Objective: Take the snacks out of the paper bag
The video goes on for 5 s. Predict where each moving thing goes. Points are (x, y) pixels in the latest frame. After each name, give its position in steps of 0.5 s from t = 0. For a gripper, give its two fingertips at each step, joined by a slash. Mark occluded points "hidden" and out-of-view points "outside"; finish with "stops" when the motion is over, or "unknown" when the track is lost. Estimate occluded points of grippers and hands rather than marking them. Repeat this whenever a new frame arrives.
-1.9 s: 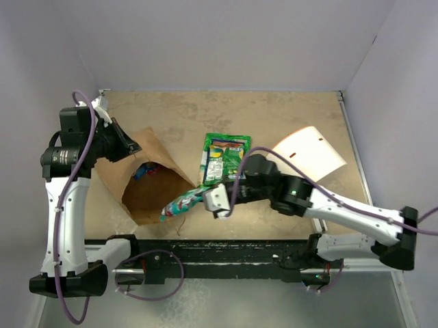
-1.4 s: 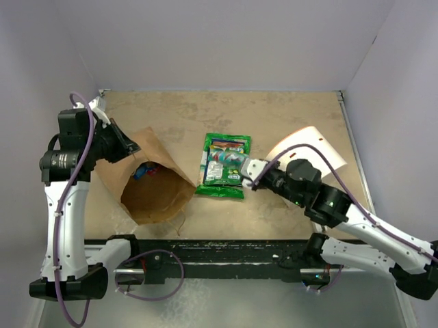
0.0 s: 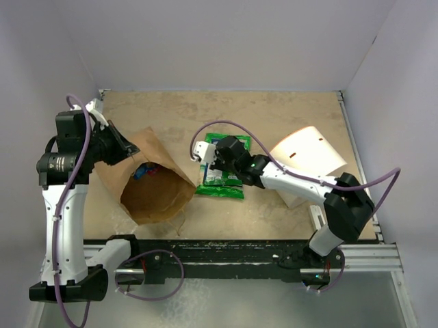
brown paper bag: (144, 179) (144, 179) (145, 180) (145, 180) (146, 179) (145, 178) (146, 178) (146, 177) (147, 178) (150, 174) (150, 171)
teal Fox's candy packet: (224, 156) (224, 162) stops
small blue snack packet: (142, 169) (142, 169) (142, 169) (142, 169) hidden hidden hidden hidden hidden (148, 163) (147, 162)
small red snack packet: (151, 168) (151, 168) (151, 168) (151, 168) hidden hidden hidden hidden hidden (161, 163) (161, 162)
robot's left gripper: (138, 148)/(138, 148) (140, 149)/(140, 149) (143, 151)/(143, 151) (146, 151)/(146, 151) (150, 155)/(150, 155) (149, 159)/(149, 159) (150, 163)/(150, 163) (150, 166)/(150, 166) (146, 167)/(146, 167) (141, 162)/(141, 162) (144, 157)/(144, 157)
robot's right gripper: (222, 157)/(223, 157) (221, 175)/(223, 168) (217, 185)/(225, 163) (189, 214)/(187, 189) (154, 207)/(153, 187) (151, 193)/(151, 175) (144, 178)/(144, 161) (141, 166)/(142, 155) (144, 163)/(144, 163) (146, 167)/(146, 167) (145, 180)/(147, 171)

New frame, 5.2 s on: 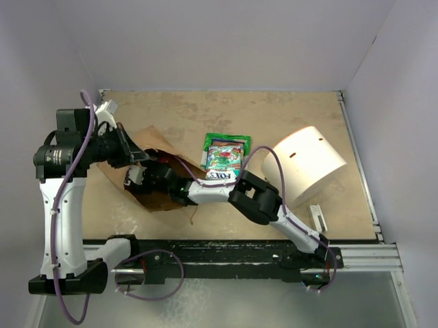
brown paper bag: (149, 170) (148, 173) (153, 169) (158, 169) (164, 171) (164, 170) (160, 169) (153, 166) (141, 159) (134, 179) (139, 186)
small blue snack packet: (146, 161) hidden hidden hidden (150, 157) (161, 166) (166, 168) (173, 162) (182, 141) (211, 115) (222, 139)
small red snack packet: (162, 161) hidden (164, 162) (168, 162) (177, 163) (178, 163) hidden hidden (157, 159) (135, 176) (140, 177)
robot's left gripper: (149, 156)/(149, 156) (153, 163)/(153, 163) (148, 163)/(148, 163) (146, 163)/(146, 163) (146, 156)/(146, 156) (147, 155)/(147, 155) (152, 156)/(152, 156) (140, 140)/(140, 140) (103, 125)/(103, 125) (120, 134)/(120, 134) (141, 152)/(141, 152)
robot's right gripper: (136, 181)/(142, 163) (131, 175)/(142, 156) (141, 167)/(143, 163) (141, 165)/(141, 165) (139, 171)/(139, 171) (158, 184)/(158, 184) (161, 179)/(161, 179) (176, 177)/(176, 177) (181, 157)/(181, 157) (208, 125)/(208, 125) (217, 149)/(217, 149)

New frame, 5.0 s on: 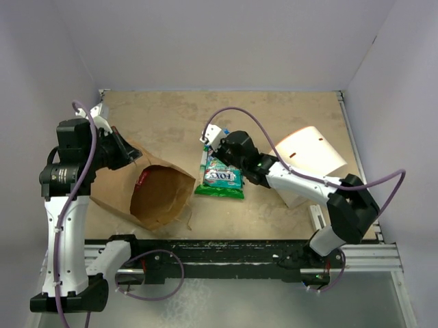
brown paper bag: (139, 187) (140, 186) (140, 186) (140, 185) (140, 185) (140, 185) (139, 186) (138, 189) (133, 195) (137, 192) (151, 175)
small blue snack packet: (222, 139) (227, 143) (229, 147) stops
robot's left gripper: (141, 152)/(141, 152) (141, 153)/(141, 153) (143, 153)/(143, 153) (143, 153)/(143, 153) (144, 154)/(144, 154) (147, 156)/(147, 156) (150, 164)/(150, 164) (148, 158)/(148, 158) (152, 160)/(152, 160) (158, 154)/(158, 154) (146, 165)/(146, 165)
robot's right gripper: (217, 148)/(217, 148) (223, 156)/(223, 156) (226, 157)/(226, 157) (226, 163)/(229, 159) (217, 165)/(224, 149) (174, 207)/(171, 189) (147, 201)/(148, 183) (141, 202)/(144, 184) (126, 202)/(132, 179) (128, 195)/(132, 183) (148, 168)/(148, 168)

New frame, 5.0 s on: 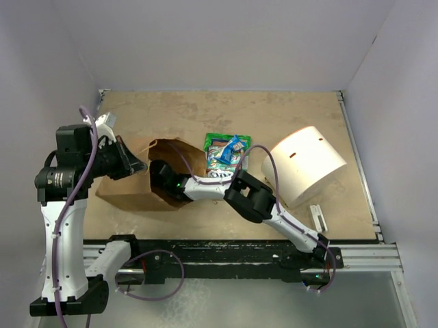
brown paper bag: (151, 175) (163, 163) (163, 165) (157, 168) (158, 166) (155, 162) (161, 159) (158, 162) stops
robot's left gripper: (146, 165)/(146, 165) (131, 168)/(131, 168) (141, 156)/(141, 156) (157, 150)/(157, 150) (159, 153)/(159, 153) (156, 155)/(156, 155) (149, 160)/(149, 160) (143, 164)/(143, 164) (138, 163)/(138, 163) (138, 158)/(138, 158) (136, 154)/(136, 154)
robot's right gripper: (147, 169)/(147, 169) (152, 172)/(152, 172) (147, 181)/(153, 167) (145, 181)/(158, 163) (140, 182)/(155, 165) (144, 176)/(149, 170) (149, 170)/(149, 170) (147, 168)/(147, 168) (158, 177)/(158, 177) (156, 177)/(156, 177) (162, 175)/(162, 175)

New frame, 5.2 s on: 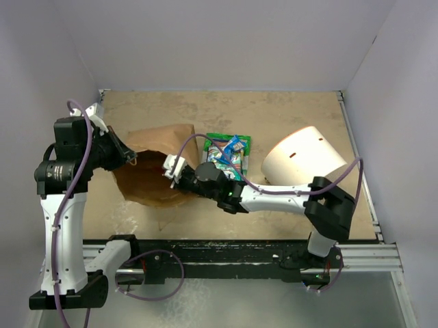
brown paper bag: (157, 165) (152, 164) (147, 161) (143, 157) (144, 157) (144, 156) (145, 156) (145, 156) (145, 156) (146, 157) (148, 167)
small red snack packet: (159, 166) (164, 163) (177, 156) (201, 145) (203, 157) (209, 165) (214, 166) (217, 168) stops
robot's left gripper: (136, 154)/(136, 154) (132, 143)/(132, 143) (130, 140)/(130, 140) (123, 141)/(123, 141) (125, 141)/(125, 141) (125, 141)/(125, 141) (126, 141)/(126, 141) (127, 141)/(127, 141) (128, 141)/(128, 141) (128, 141)/(128, 141) (124, 130)/(124, 130)
robot's right gripper: (164, 174)/(164, 174) (172, 170)/(172, 170) (180, 156)/(180, 156) (210, 152)/(210, 152) (211, 164)/(211, 164) (213, 167)/(213, 167) (217, 171)/(217, 171) (221, 181)/(221, 181) (222, 184)/(223, 181) (220, 188)/(226, 171) (201, 144)/(222, 124)

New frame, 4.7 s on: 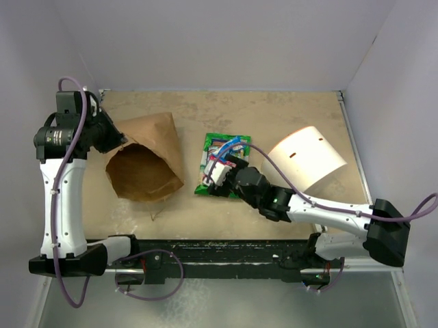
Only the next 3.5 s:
brown paper bag: (146, 157) (151, 174) (162, 162) (144, 162) (132, 163) stops
robot's left gripper: (126, 139)/(126, 139) (131, 123)/(131, 123) (134, 107)/(134, 107) (106, 132)/(109, 128) (84, 153)/(104, 129) (79, 132)/(109, 120) (111, 102)/(143, 107) (129, 101)/(157, 103)
robot's right gripper: (214, 177)/(225, 157) (202, 137)/(225, 119) (212, 127)/(238, 113) (214, 122)/(240, 108) (213, 114)/(241, 101) (233, 105)/(262, 99) (307, 119)/(338, 123) (316, 123)/(347, 128)

